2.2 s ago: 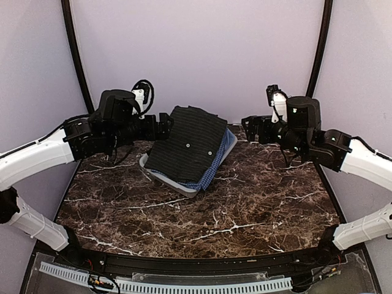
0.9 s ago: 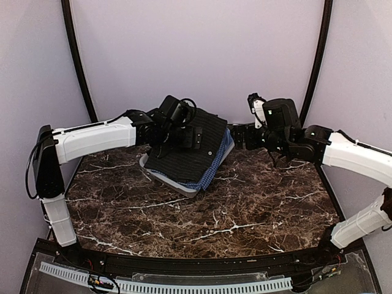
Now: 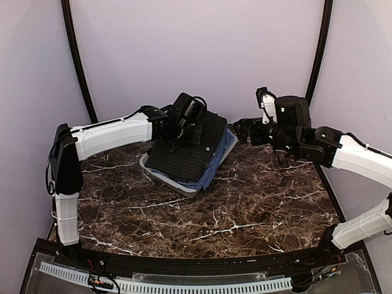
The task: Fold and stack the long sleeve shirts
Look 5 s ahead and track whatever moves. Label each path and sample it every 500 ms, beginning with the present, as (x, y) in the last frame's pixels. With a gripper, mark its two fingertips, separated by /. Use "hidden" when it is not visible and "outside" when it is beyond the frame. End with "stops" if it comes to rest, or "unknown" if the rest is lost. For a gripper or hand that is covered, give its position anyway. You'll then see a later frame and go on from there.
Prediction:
dark pinstriped shirt: (186, 145) (158, 112) (102, 106) (107, 146) (117, 164) (118, 167) (120, 169) (121, 170) (130, 171) (150, 171) (222, 155)
blue checked shirt: (191, 150) (191, 150) (191, 150) (192, 149) (202, 140) (240, 129) (273, 125) (292, 127) (298, 129) stops
white laundry basket: (187, 162) (187, 162) (187, 162) (188, 162) (196, 155) (236, 145) (270, 141) (288, 142) (293, 142) stops
black garment: hidden hidden (165, 150) (166, 150) (177, 145) (223, 139) (259, 137) (277, 137) (282, 137) stops
robot's left gripper: (193, 133)/(194, 134) (151, 81)/(151, 81) (85, 56)/(85, 56) (97, 104)/(97, 104) (105, 136)/(105, 136) (110, 139)/(110, 139) (115, 141)/(115, 141) (117, 142)/(117, 142) (124, 142)/(124, 142) (166, 144)/(166, 144) (214, 124)/(214, 124)
robot's right gripper: (234, 125)/(260, 122) (225, 133)/(249, 128) (193, 139)/(212, 134) (168, 157)/(182, 154) (184, 152)/(196, 153) (234, 141)/(246, 146) (272, 142)/(283, 149) (292, 143)/(302, 152) (292, 140)/(305, 149) (279, 131)/(294, 139) (270, 124)/(287, 129)

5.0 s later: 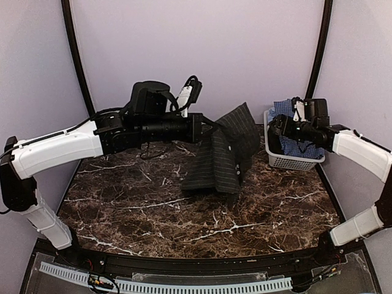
dark pinstriped shirt: (223, 154) (210, 167) (198, 179) (190, 187) (190, 187) (189, 187) (195, 174) (195, 164) (193, 163) (195, 164) (195, 169)
robot's left gripper: (215, 126)/(215, 126) (172, 159)/(182, 154) (154, 148)/(170, 142) (143, 200)/(158, 198) (150, 220)/(164, 221) (162, 220)/(165, 220) (172, 186)/(173, 185) (159, 125)/(160, 125) (156, 130)/(158, 129) (151, 127)/(164, 119) (155, 168)/(168, 162)
robot's right gripper: (270, 124)/(287, 129) (255, 133)/(272, 135) (221, 165)/(237, 157) (200, 209)/(211, 196) (192, 222)/(202, 209) (195, 225)/(203, 217) (194, 194)/(195, 194) (189, 118)/(194, 117) (195, 145)/(215, 136) (212, 173)/(225, 168) (198, 178)/(198, 178)

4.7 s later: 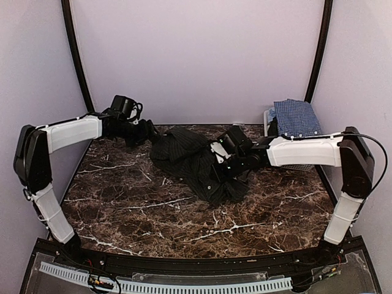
dark pinstriped shirt: (197, 165) (194, 173) (192, 180) (190, 183) (188, 186) (173, 200) (163, 205) (163, 205) (162, 204) (161, 203) (164, 197)
robot's left gripper: (146, 142)/(160, 134) (159, 186)/(170, 181) (165, 203)/(176, 200) (162, 210)/(177, 208) (177, 209)/(178, 209) (141, 223)/(142, 223) (134, 216)/(138, 215) (133, 202)/(133, 202) (128, 184)/(128, 184) (127, 173)/(127, 173) (112, 149)/(112, 149)
robot's right gripper: (210, 177)/(213, 176) (200, 162)/(201, 162) (225, 194)/(226, 194) (225, 201)/(225, 201) (219, 207)/(221, 206) (210, 227)/(214, 225) (186, 222)/(197, 217) (191, 235)/(201, 230) (186, 231)/(195, 228) (186, 226)/(190, 225) (209, 196)/(209, 196)

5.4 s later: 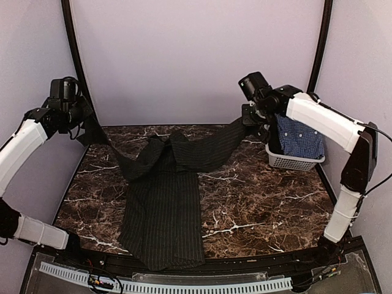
dark pinstriped shirt: (167, 192) (173, 191) (178, 190) (183, 190) (183, 192) (183, 192) (183, 192) (183, 192) (181, 188) (186, 186) (190, 186)
robot's left gripper: (84, 110)/(84, 110) (71, 88)/(71, 88) (64, 68)/(64, 68) (91, 111)/(91, 111) (116, 151)/(129, 145) (137, 169)/(149, 162) (147, 175)/(156, 170) (150, 173)/(151, 172) (125, 165)/(126, 164) (128, 163)/(129, 162) (130, 168)/(139, 165)
robot's right gripper: (253, 119)/(253, 119) (294, 79)/(294, 79) (284, 85)/(284, 85) (244, 136)/(244, 136) (239, 166)/(250, 164) (209, 184)/(221, 180) (205, 207)/(216, 203) (214, 218)/(223, 215) (215, 218)/(224, 216) (221, 214)/(230, 211) (230, 210)/(240, 207)

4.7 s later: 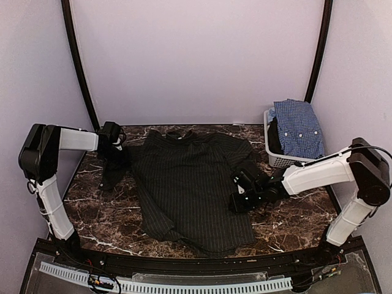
dark pinstriped shirt: (189, 186) (190, 186) (190, 186) (190, 186) (189, 187) (187, 189) (184, 193) (184, 193) (184, 193) (184, 199) (182, 208)
robot's left gripper: (129, 166)/(131, 165) (138, 169)/(149, 167) (142, 192)/(157, 192) (164, 217)/(182, 222) (163, 227)/(171, 229) (138, 231)/(140, 231) (113, 231)/(120, 233) (126, 191)/(139, 190) (156, 159)/(165, 156) (161, 172)/(170, 169) (152, 193)/(161, 191)
robot's right gripper: (229, 208)/(238, 206) (225, 210)/(237, 206) (219, 214)/(231, 208) (217, 226)/(229, 219) (222, 239)/(234, 230) (225, 243)/(237, 234) (229, 243)/(241, 234) (215, 196)/(229, 190) (212, 160)/(220, 159) (212, 174)/(220, 172) (213, 198)/(222, 195)

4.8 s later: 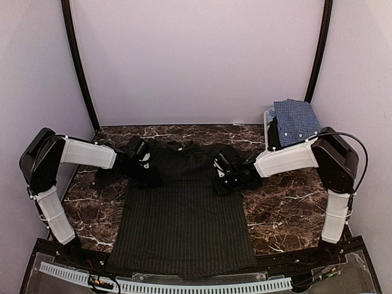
dark pinstriped shirt: (183, 206) (182, 211) (181, 215) (181, 213) (181, 211) (181, 209) (181, 208) (181, 208) (181, 207) (181, 205) (176, 201)
robot's left gripper: (154, 186)/(162, 184) (153, 180)/(163, 177) (163, 151)/(174, 149) (167, 151)/(174, 150) (174, 139)/(175, 138) (175, 132)/(175, 132) (164, 131)/(175, 128) (130, 147)/(142, 141) (128, 158)/(138, 151) (121, 159)/(130, 151) (107, 159)/(115, 150)
robot's right gripper: (214, 190)/(221, 188) (207, 188)/(218, 184) (191, 155)/(205, 150) (196, 156)/(204, 154) (204, 149)/(204, 149) (207, 145)/(215, 143) (205, 150)/(212, 149) (217, 152)/(224, 152) (223, 151)/(230, 151) (227, 149)/(234, 150) (223, 146)/(233, 146)

